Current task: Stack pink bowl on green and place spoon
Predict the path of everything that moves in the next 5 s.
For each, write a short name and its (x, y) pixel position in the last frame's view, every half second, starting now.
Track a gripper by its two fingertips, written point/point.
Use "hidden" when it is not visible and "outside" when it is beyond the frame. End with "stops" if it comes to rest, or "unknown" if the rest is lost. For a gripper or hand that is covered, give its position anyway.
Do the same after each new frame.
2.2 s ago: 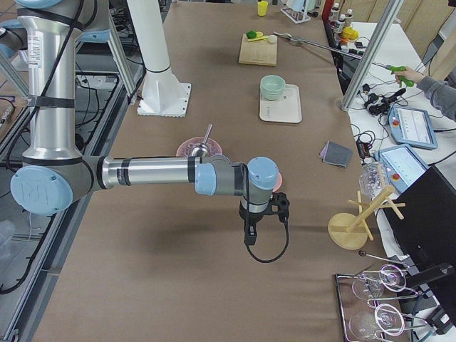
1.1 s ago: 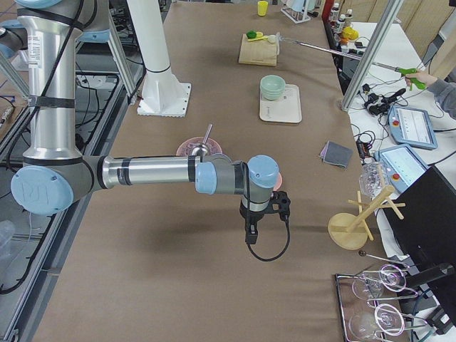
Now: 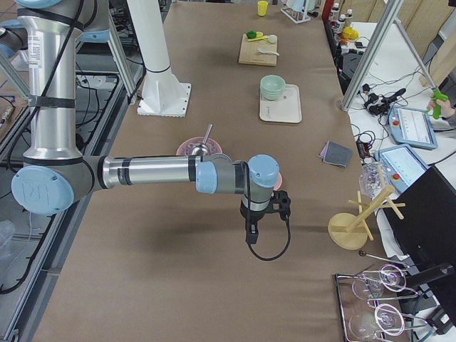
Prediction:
small pink bowl: (266, 180) (266, 180) (266, 180) (266, 180) (266, 180) (266, 180) (266, 180) (268, 175) (274, 165) (284, 141) (289, 114)
robot's left gripper: outside/(261, 2) outside/(264, 1) outside outside (284, 6)/(278, 12) (283, 8)/(278, 13) (283, 8)/(277, 13) stops
robot's right gripper: (247, 216)/(249, 240) (258, 204)/(262, 228) (278, 177)/(285, 199) (279, 160)/(288, 180) (275, 158)/(280, 176) (275, 176)/(276, 195) (270, 183)/(270, 199) (267, 189)/(267, 195) (271, 182)/(271, 183) (287, 154)/(287, 155) (289, 118)/(289, 119)

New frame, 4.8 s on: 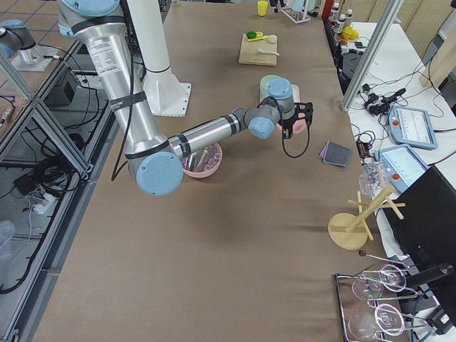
small pink bowl: (291, 123) (285, 104) (279, 86) (276, 79) (274, 80) (274, 80) (273, 81) (273, 81) (273, 81) hidden hidden
robot's left gripper: (282, 10)/(276, 15) (281, 12)/(276, 17) (281, 13)/(275, 18) (281, 13)/(275, 18) (281, 13)/(275, 18) (281, 13)/(275, 18) (281, 13)/(275, 18) (281, 13)/(275, 18) (280, 16)/(275, 21) (278, 36)/(274, 42) (276, 50)/(273, 56)
robot's right gripper: (291, 134)/(291, 135) (284, 107)/(284, 107) (274, 91)/(274, 92) (273, 85)/(272, 85) (271, 87)/(271, 87) (271, 89)/(271, 90) (270, 91)/(269, 92) (271, 88)/(270, 91) (277, 85)/(273, 96) (284, 106)/(284, 119) (295, 127)/(300, 143)

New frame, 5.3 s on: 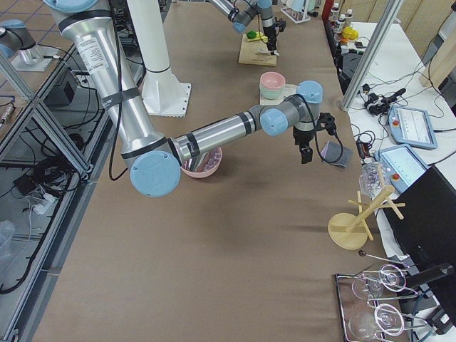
white spoon: (268, 52) (268, 52) (270, 51) (272, 50) (274, 51) (277, 61) (280, 71) (282, 79) (280, 81) stops
robot's left gripper: (275, 52)/(272, 57) (273, 54)/(272, 56) (274, 54)/(273, 55) (276, 51)/(275, 52) (278, 55)/(277, 55) (277, 69)/(276, 69) (285, 76)/(284, 77) (287, 81)/(286, 82) (283, 83)/(282, 83) (283, 79)/(279, 82) (288, 60)/(284, 63)
robot's right gripper: (298, 145)/(304, 162) (298, 155)/(305, 173) (297, 156)/(304, 174) (292, 167)/(298, 185) (290, 173)/(296, 192) (289, 180)/(294, 200) (290, 181)/(295, 201) (290, 180)/(296, 200) (291, 180)/(296, 200) (291, 182)/(296, 202) (287, 193)/(291, 215)

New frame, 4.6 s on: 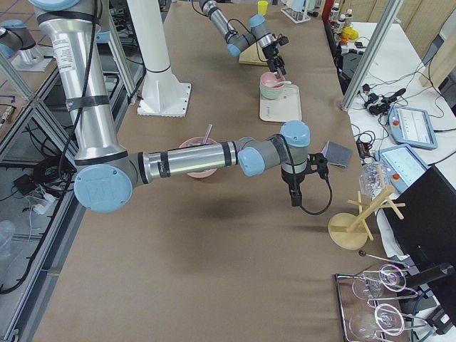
robot's left gripper: (285, 76)/(279, 80) (289, 53)/(285, 55) (289, 27)/(286, 31) (288, 0)/(285, 7) outside/(269, 7) (261, 5)/(258, 10) (258, 3)/(255, 9) stops
robot's right gripper: (290, 184)/(295, 205) (285, 198)/(289, 220) (277, 214)/(279, 237) (271, 221)/(272, 245) (261, 228)/(263, 253) (256, 233)/(258, 258) (254, 233)/(256, 258) (250, 233)/(252, 258) (247, 234)/(248, 260) (245, 236)/(247, 261) (242, 237)/(244, 263)

